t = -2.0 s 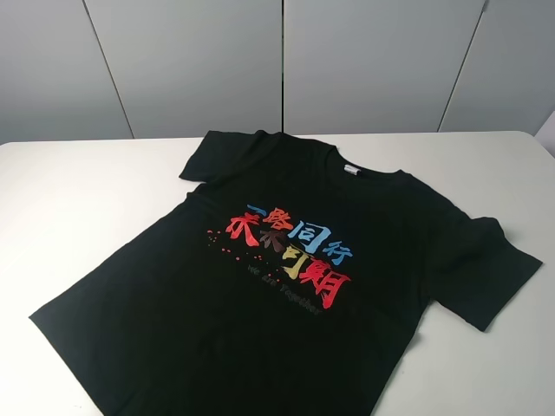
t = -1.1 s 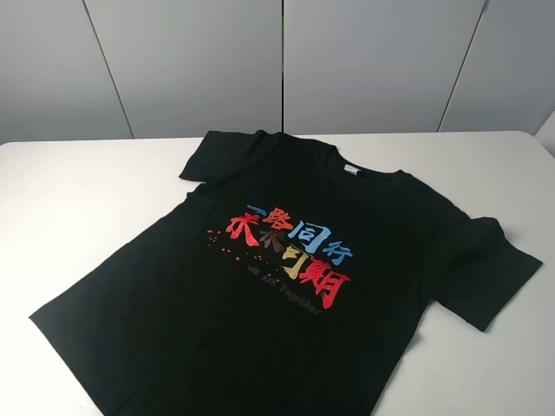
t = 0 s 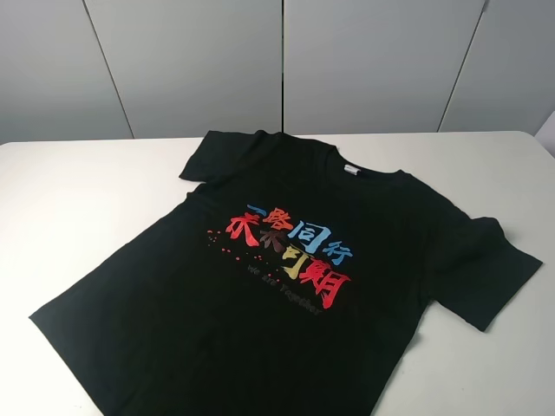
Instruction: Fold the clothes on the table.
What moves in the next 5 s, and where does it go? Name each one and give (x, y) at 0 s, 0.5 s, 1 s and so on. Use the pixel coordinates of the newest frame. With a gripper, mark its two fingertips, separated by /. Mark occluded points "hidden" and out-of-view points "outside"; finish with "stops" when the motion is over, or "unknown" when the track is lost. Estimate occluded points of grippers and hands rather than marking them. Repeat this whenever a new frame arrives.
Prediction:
left gripper: outside outside outside (40, 107)/(47, 94) (147, 122)/(153, 115) (154, 184)/(170, 160) (162, 205)/(184, 179) (182, 211)/(211, 179) (186, 217)/(212, 183) (198, 205)/(211, 190) (201, 202)/(208, 194)
right gripper: outside outside outside (537, 206)/(539, 228) (462, 220)/(464, 239) (438, 236)/(444, 255) (412, 249)/(423, 270) (392, 264)/(402, 285) (389, 264)/(400, 286) (377, 266)/(386, 284) (378, 263)/(387, 281)

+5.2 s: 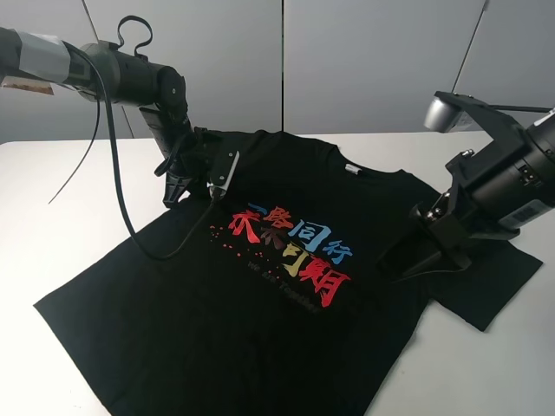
black printed T-shirt: (276, 283) (275, 285) (273, 289) (272, 292) (271, 292) (271, 292) (271, 292) (271, 292) (270, 292) (270, 294) (277, 290)
left gripper: (202, 201)/(207, 195) (198, 204)/(202, 199) (192, 207)/(196, 202) (187, 209)/(192, 204) (187, 209)/(192, 205) (187, 209)/(192, 205) (187, 209)/(192, 205) (188, 209)/(193, 205) (189, 209)/(194, 205) (191, 209)/(195, 204) (196, 199)/(201, 195)
right gripper: (378, 263)/(388, 280) (377, 267)/(387, 285) (375, 281)/(386, 300) (369, 315)/(385, 341) (356, 310)/(376, 340) (358, 315)/(383, 349) (359, 321)/(384, 354) (359, 320)/(381, 350) (361, 317)/(376, 335) (360, 315)/(367, 322) (374, 309)/(380, 314)

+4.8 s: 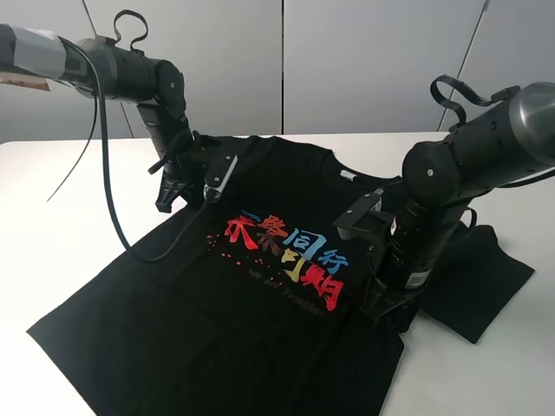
black printed T-shirt: (271, 293) (287, 285) (316, 259) (333, 201) (323, 166) (328, 94) (321, 118) (316, 153) (311, 188) (309, 204) (310, 211)
left gripper: (195, 207)/(199, 203) (198, 188)/(203, 184) (200, 140)/(205, 136) (194, 91)/(198, 88) (186, 70)/(190, 67) (195, 13)/(199, 9) (172, 66)/(176, 63) (167, 96)/(172, 93) (163, 126)/(168, 124) (159, 144)/(164, 141) (166, 161)/(171, 159)
right gripper: (359, 315)/(365, 322) (396, 299)/(402, 303) (443, 271)/(449, 274) (465, 186)/(471, 189) (458, 156)/(464, 159) (462, 71)/(468, 74) (466, 118)/(472, 120) (459, 157)/(465, 159) (453, 197)/(459, 199) (447, 206)/(453, 208) (435, 225)/(441, 227)

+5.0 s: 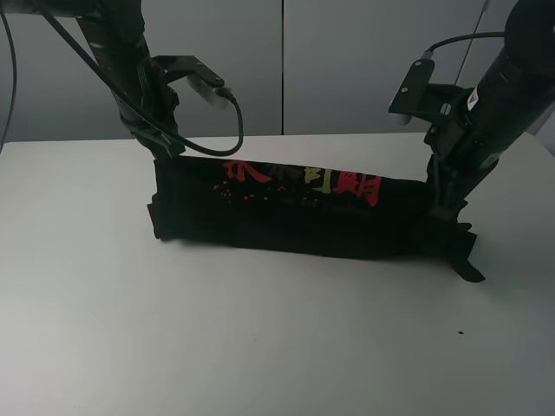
left gripper: (166, 161)/(171, 159) (170, 156)/(177, 154) (156, 142)/(186, 157) (144, 156)/(189, 168) (143, 199)/(187, 200) (150, 210)/(192, 211) stops
right gripper: (435, 225)/(441, 227) (418, 222)/(425, 225) (417, 190)/(431, 200) (420, 192)/(447, 195) (401, 205)/(460, 206) (398, 205)/(457, 206) (400, 202)/(458, 206) (399, 210)/(454, 217) (393, 220)/(446, 227) (380, 222)/(430, 228) (381, 222)/(431, 228)

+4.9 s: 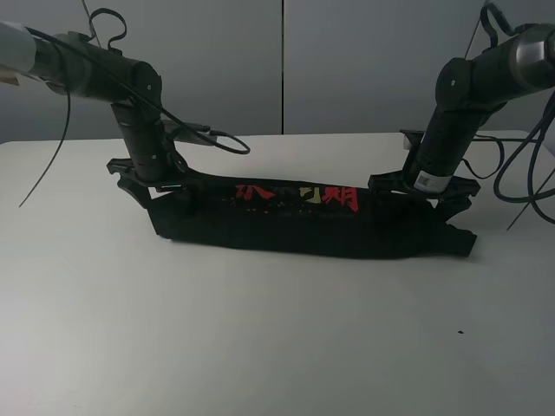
black printed T-shirt: (310, 218) (310, 218) (306, 218) (302, 218) (298, 215) (294, 213) (279, 207) (263, 200) (240, 204) (232, 208) (226, 211)
right gripper: (381, 222)/(432, 228) (380, 224)/(428, 229) (390, 225)/(416, 229) (398, 225)/(405, 227) (393, 212)/(400, 215) (388, 199)/(395, 202) (349, 176)/(355, 180) (309, 153)/(315, 158) (265, 155)/(269, 160) (232, 172)/(236, 177) (221, 181)/(225, 186)

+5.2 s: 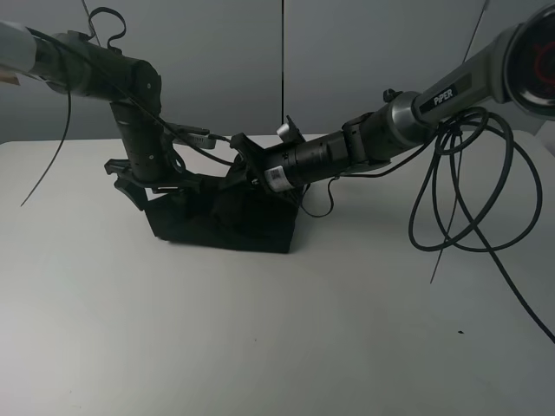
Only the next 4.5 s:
black printed T-shirt: (225, 211) (221, 214) (220, 214) (220, 214) (217, 214) (216, 216) (201, 213) stops
left gripper: (143, 210)/(187, 212) (144, 212)/(188, 214) (143, 212)/(187, 214) (144, 209)/(188, 211) (142, 183)/(187, 189) (139, 135)/(185, 144) (137, 124)/(184, 135) stops
right gripper: (218, 184)/(222, 189) (204, 190)/(209, 195) (198, 192)/(203, 197) (196, 193)/(200, 199) (195, 195)/(200, 200) (192, 192)/(196, 197) (167, 168)/(184, 190) (164, 159)/(189, 186) (164, 153)/(195, 182) (163, 146)/(201, 179)

